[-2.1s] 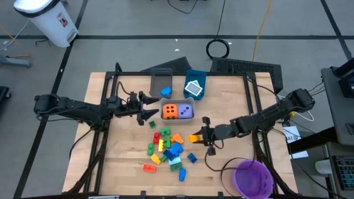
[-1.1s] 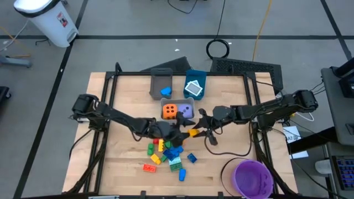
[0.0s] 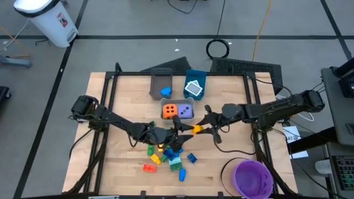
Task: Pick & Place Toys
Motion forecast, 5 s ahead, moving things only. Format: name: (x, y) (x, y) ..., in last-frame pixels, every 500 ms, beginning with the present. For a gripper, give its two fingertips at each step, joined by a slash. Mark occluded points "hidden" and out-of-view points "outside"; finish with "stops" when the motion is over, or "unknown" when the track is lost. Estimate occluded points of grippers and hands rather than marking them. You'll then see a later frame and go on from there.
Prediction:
yellow curved block: (197, 130) (196, 132) (193, 132) (191, 125) (178, 104) (162, 85) (159, 88) (157, 94) stops
robot's left gripper: (194, 127)/(194, 135) (196, 127)/(195, 134) (196, 128)/(195, 135) (195, 128)/(195, 132) (179, 101)/(180, 106) (160, 81)/(164, 85) (160, 82)/(166, 87) (163, 85)/(170, 92) (168, 94)/(174, 101) (170, 102)/(175, 109) (171, 106)/(175, 113)
robot's right gripper: (197, 132)/(195, 128) (196, 133)/(194, 130) (193, 133)/(192, 129) (193, 134)/(191, 128) (199, 134)/(197, 126) (199, 131)/(197, 124) (199, 131)/(197, 124) (199, 143)/(196, 135) (191, 156)/(188, 146) (192, 161)/(191, 149) (192, 157)/(193, 147)

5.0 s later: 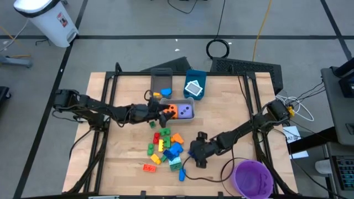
small dark blue block: (191, 153) (190, 152) (189, 151) (188, 150) (190, 149) (189, 140) (191, 137) (191, 135) (183, 114) (168, 87) hidden
robot's left gripper: (171, 106)/(175, 113) (171, 109)/(176, 116) (171, 109)/(176, 116) (171, 109)/(176, 116) (172, 115)/(176, 121) (182, 126)/(185, 135) (192, 128)/(195, 137) (193, 131)/(193, 133) (183, 112)/(184, 114) (168, 85)/(170, 87) (160, 79)/(168, 83)
robot's right gripper: (192, 157)/(193, 147) (192, 157)/(193, 148) (190, 157)/(191, 148) (190, 152)/(190, 148) (191, 151)/(192, 147) (191, 141)/(191, 137) (193, 138)/(194, 135) (193, 139)/(194, 135) (194, 157)/(194, 148) (193, 154)/(193, 146) (192, 151)/(192, 143)

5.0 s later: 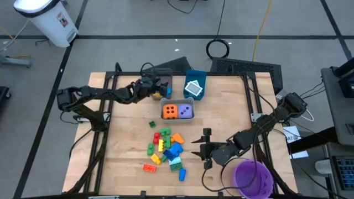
robot's left gripper: (160, 79)/(168, 83) (166, 90)/(172, 98) (157, 106)/(157, 122) (147, 106)/(149, 117) (148, 108)/(149, 119) (149, 108)/(150, 119) (152, 116)/(156, 125) (149, 113)/(155, 123) (149, 116)/(154, 126) (150, 117)/(154, 127) (152, 114)/(156, 124)
robot's right gripper: (192, 151)/(192, 143) (202, 143)/(202, 135) (211, 137)/(211, 130) (211, 137)/(211, 129) (210, 134)/(210, 126) (209, 131)/(210, 123) (208, 124)/(209, 116) (206, 121)/(206, 113) (205, 114)/(205, 107) stops

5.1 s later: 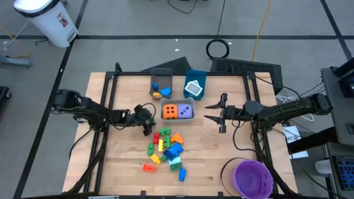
small green block: (152, 121) (154, 104) (156, 97) (157, 89) stops
blue curved block: (182, 175) (182, 175) (182, 175) (182, 175) (182, 175) (182, 175) (182, 175) (183, 172) (186, 163) (187, 161) (188, 164)
green arch block: (165, 132) (165, 132) (165, 132) (165, 132) (165, 132) (165, 132) (165, 132) (165, 131) (161, 125) stops
green studded block: (167, 142) (167, 142) (167, 142) (167, 142) (167, 142) (167, 142) (167, 142) (166, 140) (164, 135) stops
large blue block: (176, 149) (176, 149) (176, 149) (176, 149) (176, 149) (176, 149) (176, 149) (175, 146) (173, 142) stops
dark green brick: (176, 167) (176, 167) (176, 167) (176, 167) (176, 167) (176, 167) (176, 167) (177, 163) (178, 158) stops
robot's left gripper: (152, 115)/(156, 123) (158, 102)/(160, 106) (156, 76)/(159, 79) (155, 76)/(163, 82) (156, 97)/(159, 108) (153, 103)/(156, 112) stops
robot's right gripper: (204, 114)/(205, 108) (204, 114)/(205, 108) (204, 114)/(205, 108) (204, 114)/(204, 108) (203, 115)/(204, 109) (192, 143)/(190, 132) (189, 177)/(183, 167) (185, 179)/(180, 170) (186, 166)/(184, 157) (187, 167)/(185, 158) (187, 166)/(186, 162)

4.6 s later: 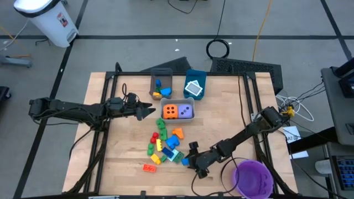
blue curved block: (187, 161) (188, 165) (189, 165) (185, 157) (182, 143) (179, 127) (177, 115) (176, 112) (175, 110) (166, 90) (160, 80)
robot's left gripper: (153, 105)/(156, 109) (153, 105)/(156, 109) (148, 94)/(154, 100) (148, 93)/(154, 100) (148, 94)/(153, 99) (148, 90)/(153, 93) (169, 98)/(173, 105) (178, 105)/(180, 112) (178, 108)/(179, 111) (168, 88)/(170, 90) (159, 79)/(163, 80)
robot's right gripper: (187, 167)/(185, 159) (187, 166)/(186, 163) (190, 168)/(188, 164) (185, 163)/(183, 158) (179, 148)/(178, 144) (178, 128)/(178, 124) (176, 115)/(176, 111) (176, 113)/(176, 109) (175, 112)/(175, 108) (177, 115)/(178, 108) (180, 121)/(180, 113)

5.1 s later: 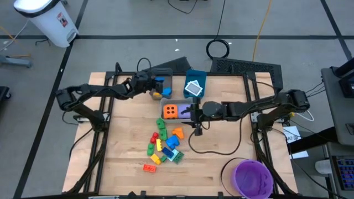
blue curved block: (159, 80) hidden hidden hidden hidden hidden hidden hidden hidden hidden (155, 86)
robot's left gripper: (159, 79)/(162, 80) (159, 80)/(166, 83) (161, 82)/(168, 85) (164, 85)/(170, 88) (165, 87)/(171, 91) (166, 89)/(172, 93) (166, 89)/(172, 94) (166, 89)/(172, 93) (167, 89)/(173, 93) (169, 91)/(175, 96) (156, 110)/(160, 121)
robot's right gripper: (181, 121)/(181, 113) (199, 118)/(198, 109) (218, 103)/(220, 95) (223, 100)/(225, 92) (221, 101)/(223, 93) (221, 101)/(223, 93) (221, 101)/(223, 93) (222, 101)/(223, 93) (222, 102)/(222, 94) (219, 104)/(219, 96) (218, 104)/(219, 96)

